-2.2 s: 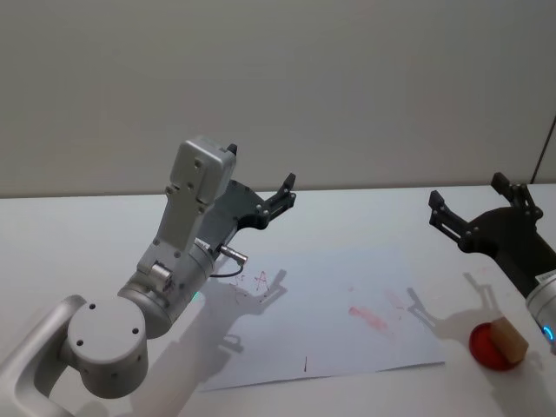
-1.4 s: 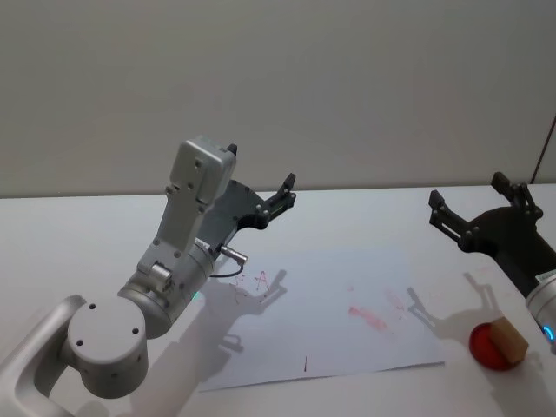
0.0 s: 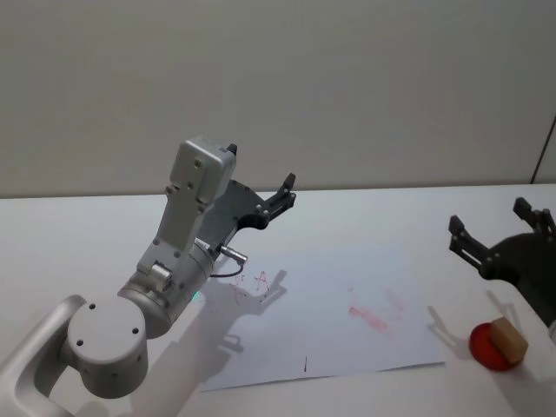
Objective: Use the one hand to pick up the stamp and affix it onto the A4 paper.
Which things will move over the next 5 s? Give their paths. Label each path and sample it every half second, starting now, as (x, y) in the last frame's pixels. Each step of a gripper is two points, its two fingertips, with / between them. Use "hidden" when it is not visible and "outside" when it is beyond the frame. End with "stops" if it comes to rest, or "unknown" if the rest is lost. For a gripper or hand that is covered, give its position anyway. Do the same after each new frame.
wooden stamp block: (509, 340) (509, 340) (509, 340) (509, 340) (509, 340) (509, 340) (507, 341) (503, 343) (499, 345) (492, 334) (482, 313)
round red ink pad: (495, 347) (495, 347) (495, 347) (495, 347) (495, 347) (495, 347) (494, 348) (492, 349) (490, 351) (485, 346) (479, 337)
robot's right gripper: (456, 227)/(517, 209) (477, 275)/(540, 257) (487, 328)/(549, 310) (492, 360)/(552, 342) (478, 352)/(535, 330) (470, 341)/(521, 320) (478, 332)/(504, 321) (485, 329)/(498, 324) (483, 332)/(495, 326) (480, 343)/(492, 337) (469, 311)/(481, 304)

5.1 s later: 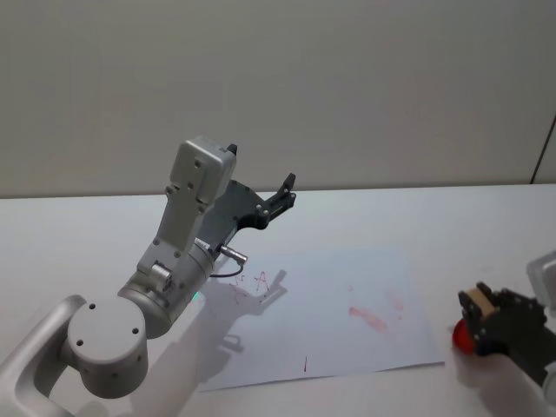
wooden stamp block: (480, 309) (431, 266) (391, 267) (371, 297) (365, 310) (368, 299) (399, 238) (443, 263) (487, 289) (507, 312) (509, 321)
round red ink pad: (478, 335) (485, 327) hidden (506, 336) (498, 339) hidden (493, 338) stops
robot's right gripper: (464, 297)/(476, 290) (414, 242)/(425, 234) (369, 260)/(379, 251) (354, 292)/(363, 283) (350, 308)/(359, 299) (353, 290)/(362, 281) (386, 229)/(396, 221) (443, 252)/(455, 245) (476, 281)/(489, 274) (492, 304)/(505, 298) (492, 311)/(504, 305)

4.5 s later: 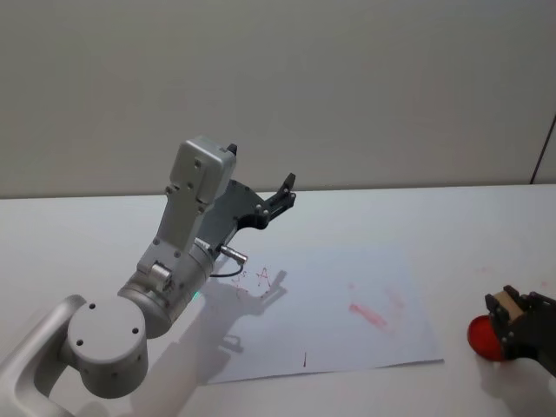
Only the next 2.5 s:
wooden stamp block: (507, 312) (509, 321) (488, 318) (486, 319) stops
robot's right gripper: (492, 304)/(505, 298) (492, 311)/(504, 305) (472, 309)/(484, 302) (464, 310)/(478, 301) (449, 316)/(488, 293) (444, 320)/(493, 291)

